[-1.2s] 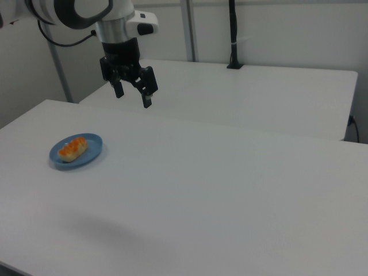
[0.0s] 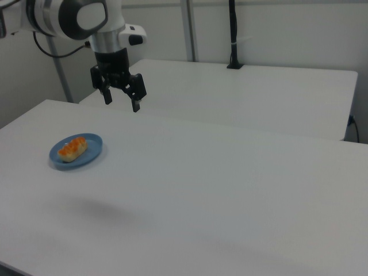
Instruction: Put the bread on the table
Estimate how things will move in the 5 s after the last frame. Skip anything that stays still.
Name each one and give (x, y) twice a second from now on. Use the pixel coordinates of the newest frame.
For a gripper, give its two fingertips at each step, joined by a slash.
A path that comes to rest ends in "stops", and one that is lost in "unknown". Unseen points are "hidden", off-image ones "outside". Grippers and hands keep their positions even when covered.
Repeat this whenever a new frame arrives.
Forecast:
orange-topped bread roll: (72, 150) (72, 150) (72, 150) (72, 150) (72, 150) (72, 150) (69, 148) (59, 144) (50, 153) (43, 168) (35, 183)
gripper: (135, 111)/(110, 104) (109, 116)/(86, 111) (86, 133)/(70, 127) (82, 142)/(67, 135) (75, 146)/(61, 138) (79, 147)/(66, 142) (75, 149)/(69, 147) (68, 137)/(65, 137) (33, 154)/(30, 154) (23, 176)/(20, 176) (30, 183)/(27, 183)

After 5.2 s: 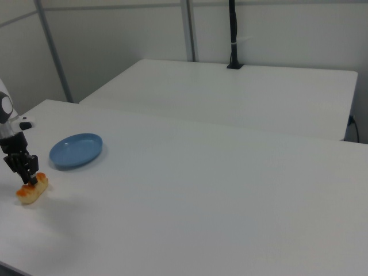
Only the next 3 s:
gripper: (33, 183)/(26, 182) (41, 173)/(24, 172) (75, 138)/(58, 134) (124, 122)/(105, 116) (155, 102)/(131, 95) (150, 107)/(126, 99) (148, 105)/(124, 98)

